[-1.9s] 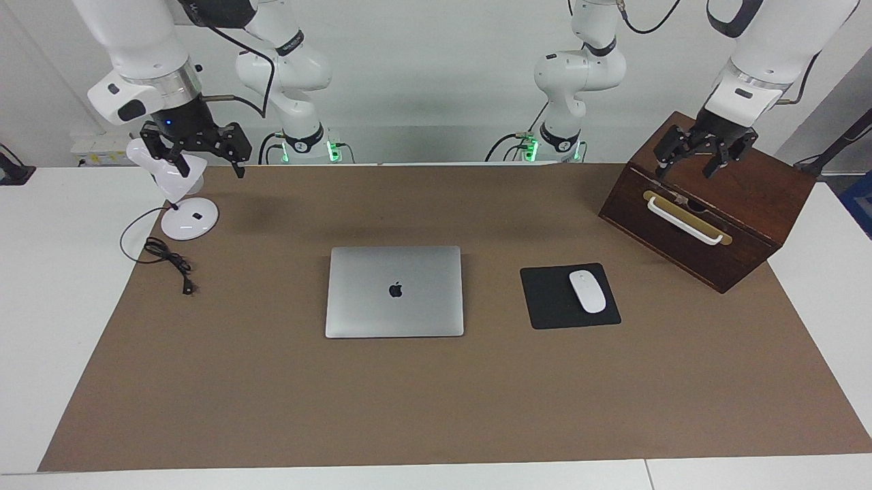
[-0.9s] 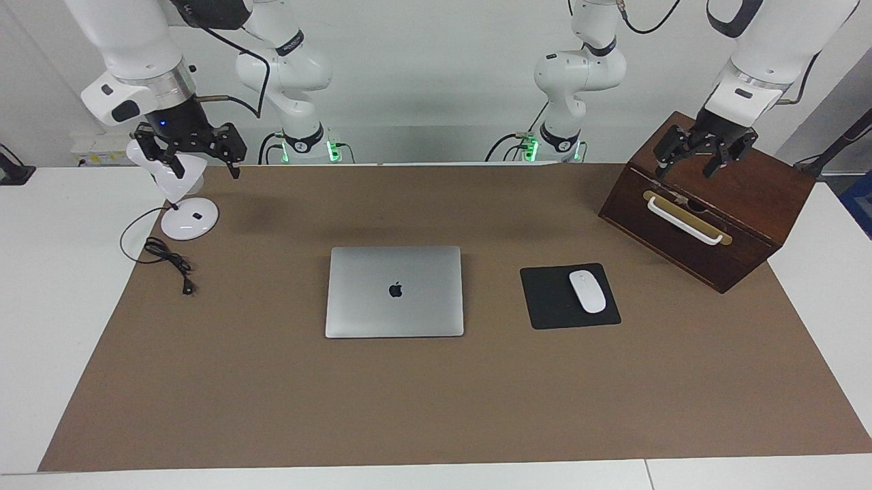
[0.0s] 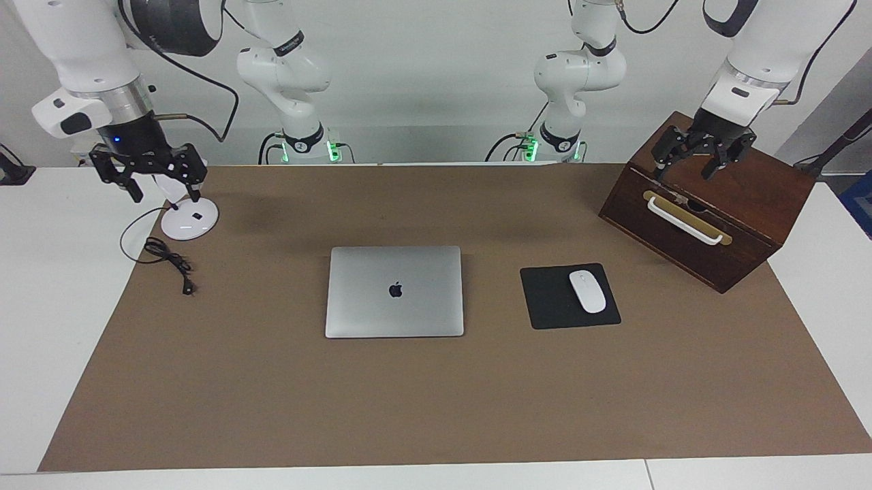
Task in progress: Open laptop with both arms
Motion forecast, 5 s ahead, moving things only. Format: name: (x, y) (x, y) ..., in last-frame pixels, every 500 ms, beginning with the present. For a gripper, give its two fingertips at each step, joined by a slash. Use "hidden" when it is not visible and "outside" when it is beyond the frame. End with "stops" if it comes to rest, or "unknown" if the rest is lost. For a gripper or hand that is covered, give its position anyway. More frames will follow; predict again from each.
robot's left gripper: (660, 176)/(704, 175) (672, 180)/(691, 180) (669, 197)/(670, 197) (616, 214)/(616, 214) (571, 221)/(572, 221) (537, 230)/(537, 230) (501, 246)/(501, 246) (483, 247)/(484, 248) (472, 254)/(472, 254) (460, 263)/(460, 263) (456, 267)/(456, 267)
robot's right gripper: (141, 199)/(194, 198) (151, 234)/(199, 231) (224, 255)/(258, 250) (300, 249)/(322, 246) (345, 229)/(359, 234) (349, 223)/(359, 232) (364, 224)/(374, 235) (375, 234)/(384, 244) (373, 235)/(382, 244) (373, 237)/(382, 247) (376, 243)/(386, 253)

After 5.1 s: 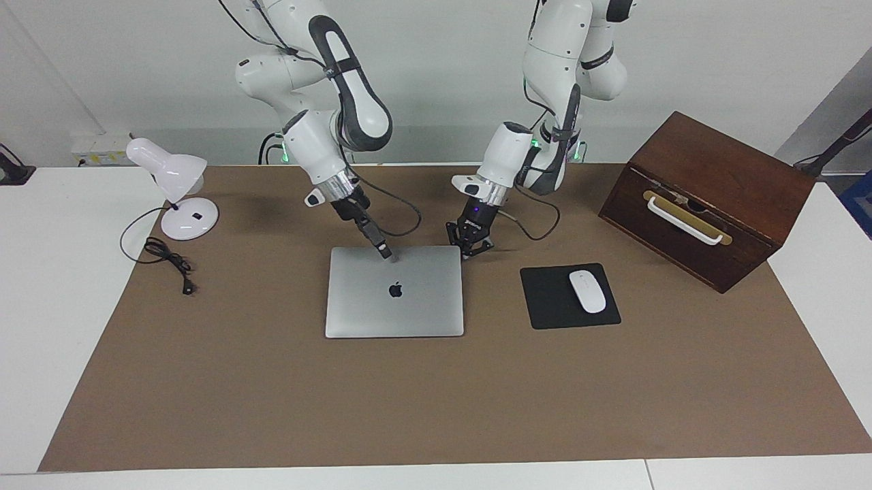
robot's right gripper: (378, 245)/(387, 256) (382, 248)/(392, 260) (385, 251)/(396, 262) (391, 258)/(402, 269) (400, 261)/(411, 270) (386, 288)/(396, 293) (379, 303)/(388, 309) (373, 312)/(383, 317) (389, 306)/(401, 308) (425, 268)/(433, 262) (380, 267)/(394, 242)

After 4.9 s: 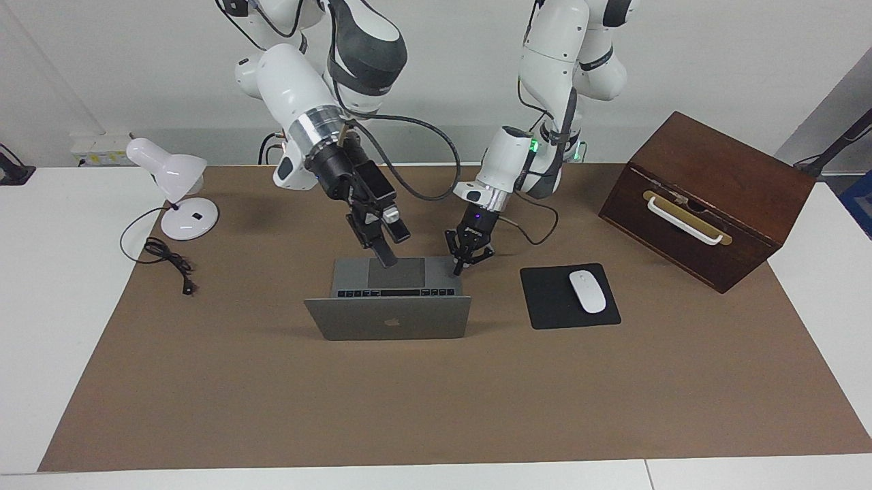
robot's left gripper: (456, 275)/(457, 276) (460, 279)/(460, 279) (478, 280)/(478, 281) (506, 281)/(506, 281) (566, 266)/(566, 266) (623, 232)/(624, 232) (643, 215)/(666, 218) (662, 198)/(712, 200) (684, 184)/(731, 180) (680, 168)/(724, 162) (672, 165)/(715, 160)
robot's right gripper: (389, 265)/(402, 242) (296, 284)/(330, 260) (239, 265)/(286, 254) (192, 177)/(244, 179) (170, 175)/(218, 180) (172, 178)/(220, 183) (174, 182)/(221, 188) (173, 184)/(221, 190) (177, 187)/(224, 193) (175, 188)/(223, 194) (170, 193)/(219, 196)

